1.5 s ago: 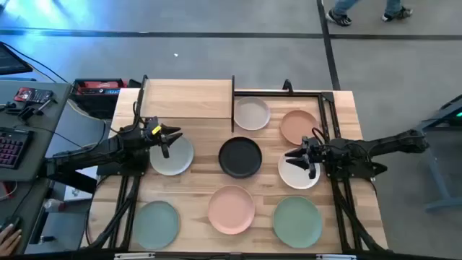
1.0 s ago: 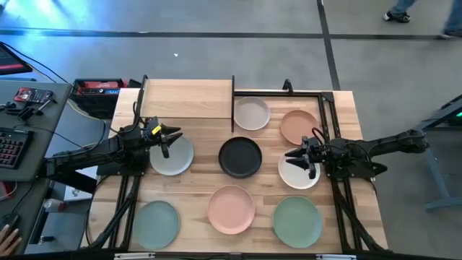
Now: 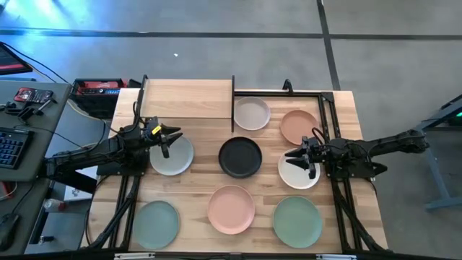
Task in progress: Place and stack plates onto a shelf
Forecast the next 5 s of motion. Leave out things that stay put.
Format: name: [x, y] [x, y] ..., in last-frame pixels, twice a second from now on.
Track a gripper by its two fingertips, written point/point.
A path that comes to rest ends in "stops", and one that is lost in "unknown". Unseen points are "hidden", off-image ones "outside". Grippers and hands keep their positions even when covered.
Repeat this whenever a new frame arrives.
robot's right gripper: [285, 161]/[285, 156] [285, 161]/[285, 156] [285, 161]/[285, 156] [285, 161]/[285, 156] [285, 161]/[285, 156] [285, 160]/[285, 156] [285, 151]/[285, 149] [298, 129]/[297, 125] [295, 118]/[296, 113] [267, 141]/[268, 135] [256, 162]/[256, 156]

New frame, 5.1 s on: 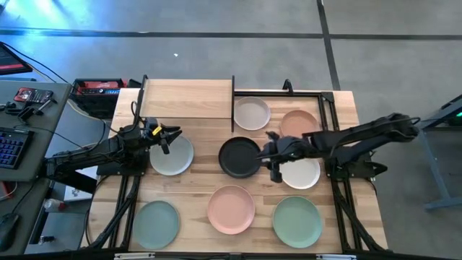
black plate: [240, 157] [240, 157] [240, 157] [240, 157] [240, 157] [240, 157] [242, 156] [242, 157] [234, 161] [219, 154] [210, 116]
robot's right gripper: [255, 165]/[255, 158] [247, 171]/[247, 165] [245, 179]/[245, 174] [247, 181]/[246, 175] [249, 178]/[249, 172] [250, 178]/[250, 172] [249, 176]/[249, 176] [244, 177]/[244, 177] [233, 180]/[233, 179] [219, 171]/[219, 171] [209, 135]/[209, 135]

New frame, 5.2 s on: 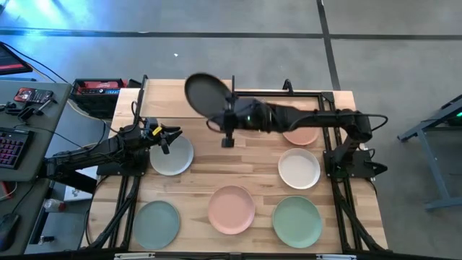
black plate: [208, 96] [203, 87] [201, 91] [206, 95] [208, 96] stops
robot's right gripper: [209, 118]/[209, 118] [210, 105]/[210, 105] [210, 113]/[210, 113] [213, 114]/[213, 114] [218, 115]/[218, 115] [218, 114]/[218, 114] [218, 116]/[217, 112] [217, 117]/[216, 113] [214, 125]/[214, 121] [213, 137]/[213, 133] [209, 144]/[211, 139]

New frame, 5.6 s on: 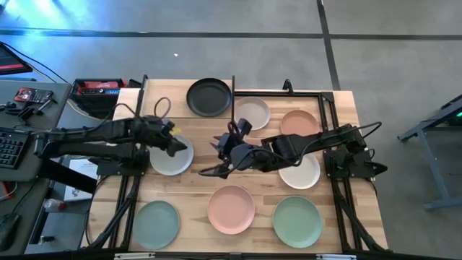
pale blue plate: [172, 155] [172, 155] [172, 155] [172, 155] [172, 154] [173, 155] [175, 161] [179, 165] [183, 158] [189, 130] [194, 103]
robot's left gripper: [185, 146]/[187, 148] [187, 155]/[190, 157] [186, 160]/[189, 162] [185, 165]/[189, 168] [184, 166]/[187, 169] [185, 170]/[185, 171] [181, 176]/[181, 176] [183, 179]/[183, 179] [182, 174]/[182, 175] [187, 150]/[187, 150] [191, 122]/[191, 122]
robot's right gripper: [211, 143]/[214, 139] [218, 145]/[221, 141] [219, 145]/[222, 141] [222, 146]/[224, 142] [221, 148]/[224, 143] [221, 149]/[223, 145] [221, 149]/[223, 145] [221, 149]/[224, 145] [221, 148]/[224, 144] [222, 135]/[224, 131] [217, 112]/[221, 109]

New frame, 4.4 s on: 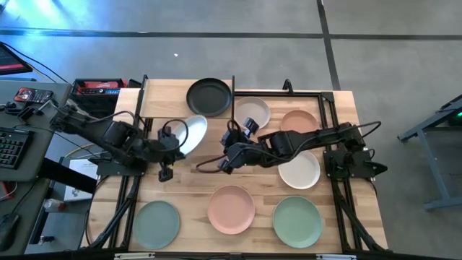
pale blue plate: [188, 136] [193, 108] [199, 86] [207, 88] [211, 91] stops
robot's left gripper: [186, 155]/[186, 155] [190, 128]/[190, 128] [196, 108]/[196, 109] [204, 107]/[204, 107] [205, 112]/[205, 112] [202, 109]/[202, 110] [203, 109]/[202, 112] [203, 106]/[203, 109] [187, 118]/[187, 121] [189, 128]/[189, 130] [190, 140]/[190, 142]
robot's right gripper: [221, 139]/[223, 136] [218, 116]/[222, 112] [218, 103]/[222, 99] [222, 96]/[225, 92] [224, 95]/[227, 91] [225, 96]/[228, 92] [226, 93]/[229, 90] [225, 95]/[228, 92] [229, 123]/[232, 120] [250, 160]/[253, 158] [262, 199]/[265, 198]

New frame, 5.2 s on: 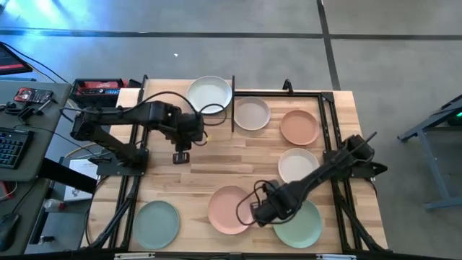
light green plate: [297, 222] [297, 222] [297, 222] [295, 221] [287, 214] [278, 186] [266, 145] [256, 104] [236, 76] [215, 73] [205, 86]
robot's left gripper: [190, 144]/[190, 147] [192, 153]/[192, 155] [192, 154]/[192, 157] [192, 154]/[192, 157] [192, 154]/[192, 157] [191, 153]/[191, 156] [187, 139]/[188, 142] [180, 132]/[181, 134] [170, 133]/[171, 135] stops
robot's right gripper: [269, 209]/[273, 208] [272, 220]/[276, 219] [273, 223]/[277, 222] [274, 224]/[274, 224] [268, 219]/[268, 219] [263, 195]/[263, 195] [253, 158]/[253, 158] [251, 118]/[251, 118] [238, 94]/[238, 94] [225, 93]/[225, 93] [222, 103]/[222, 103]

